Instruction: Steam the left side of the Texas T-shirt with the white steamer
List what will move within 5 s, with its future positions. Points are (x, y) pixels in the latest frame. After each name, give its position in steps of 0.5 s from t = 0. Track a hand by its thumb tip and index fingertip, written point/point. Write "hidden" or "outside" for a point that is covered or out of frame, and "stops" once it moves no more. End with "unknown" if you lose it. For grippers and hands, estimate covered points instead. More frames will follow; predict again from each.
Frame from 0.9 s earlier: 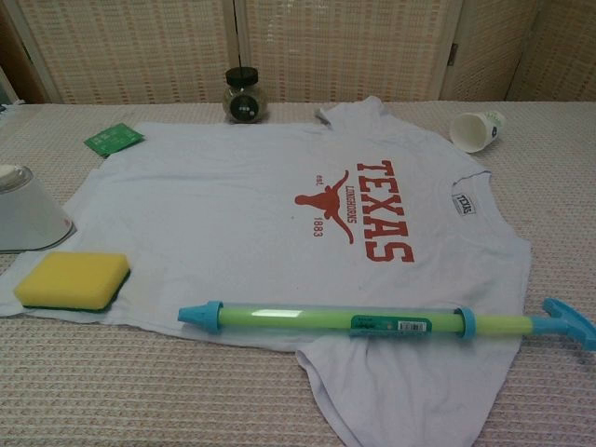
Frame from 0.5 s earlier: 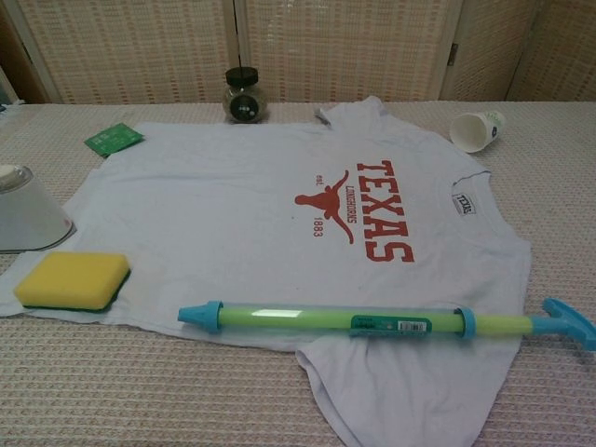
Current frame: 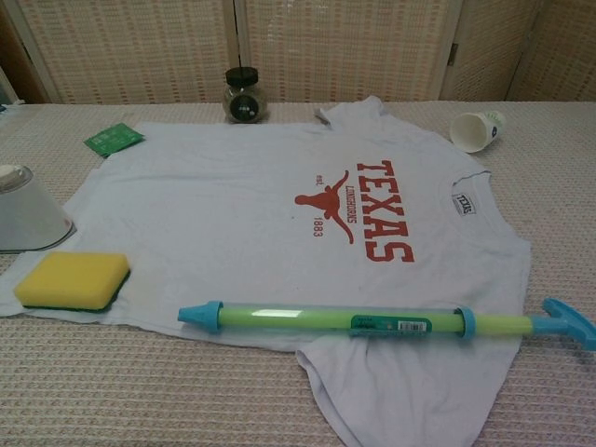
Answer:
white handheld steamer: (7, 212) (7, 212) (7, 212) (7, 212) (23, 208) (59, 166) (152, 149) (220, 169) (245, 190) (223, 190) (172, 161)
left robot hand: outside outside outside outside (0, 217)/(4, 177) (34, 177)/(41, 129) (128, 156)/(140, 108) (200, 173)/(214, 135) (225, 189)/(240, 155) (206, 189)/(219, 157) (155, 167)/(164, 133)
right robot hand: outside outside outside outside outside outside (488, 246)/(401, 235) (447, 254)/(372, 245) (438, 267)/(370, 258) (442, 284)/(373, 272) (445, 292)/(374, 280)

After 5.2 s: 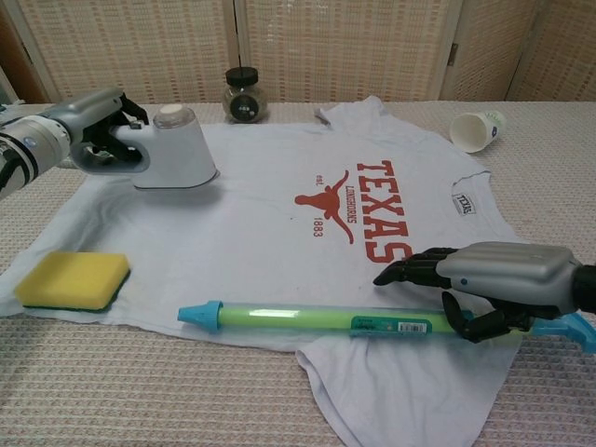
white handheld steamer: (155, 152) (224, 168) (196, 176) (138, 167) (145, 171) (165, 211) (93, 195) (28, 175) (1, 172) (1, 185) (2, 189)
left robot hand: (138, 159)/(146, 125) (206, 170)/(216, 135) (179, 177)/(186, 142) (120, 172)/(125, 136) (125, 176)/(134, 140) (140, 207)/(158, 174) (72, 198)/(83, 163) outside outside outside outside
right robot hand: (446, 294)/(374, 282) (454, 288)/(383, 276) (454, 288)/(382, 276) (447, 289)/(376, 276) (447, 287)/(374, 274) (451, 288)/(377, 274) (446, 289)/(372, 276) (455, 279)/(380, 265) (470, 258)/(392, 243) (487, 242)/(406, 225) (499, 233)/(416, 216)

